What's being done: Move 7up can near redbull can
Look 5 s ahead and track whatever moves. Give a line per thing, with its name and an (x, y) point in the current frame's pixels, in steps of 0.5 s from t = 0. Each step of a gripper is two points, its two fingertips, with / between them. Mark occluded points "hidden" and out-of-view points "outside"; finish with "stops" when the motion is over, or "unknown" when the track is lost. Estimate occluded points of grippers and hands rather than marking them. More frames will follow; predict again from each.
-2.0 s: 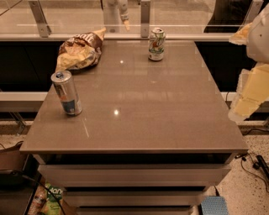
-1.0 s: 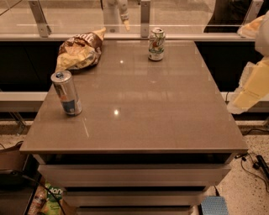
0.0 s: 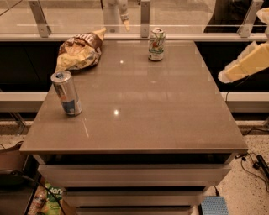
robot gripper: (221, 78)/(257, 13) (216, 66)/(253, 10) (209, 61)/(241, 13) (201, 57)/(230, 18) (193, 53)/(224, 22) (186, 50)/(218, 24) (181, 50)/(213, 25) (175, 50)/(204, 27) (169, 49)/(197, 28) (162, 47)/(190, 28) (158, 46)/(183, 27)

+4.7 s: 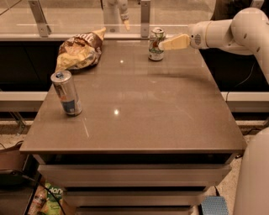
green and white 7up can: (157, 44) (157, 44) (157, 44) (157, 44) (156, 44) (156, 43) (155, 43) (154, 43) (152, 45) (150, 46) (146, 48)
robot gripper: (160, 46)/(187, 27) (156, 45)/(181, 27) (152, 44)/(176, 26) (149, 43)/(169, 26) (148, 40)/(159, 29) (148, 38)/(153, 31) (148, 38)/(152, 31) (147, 38)/(151, 31) (145, 39)/(149, 32) (142, 40)/(147, 32) (137, 42)/(143, 34)

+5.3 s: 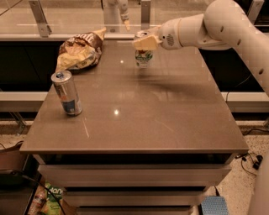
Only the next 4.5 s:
green and white 7up can: (143, 50) (139, 55) (135, 62) (131, 69) (124, 76) (115, 81) (112, 83) stops
robot gripper: (134, 44)/(140, 35) (128, 50)/(135, 39) (124, 57)/(131, 46) (119, 65)/(127, 52) (112, 73)/(120, 59) (102, 77)/(111, 64) (99, 79)/(108, 65) stops

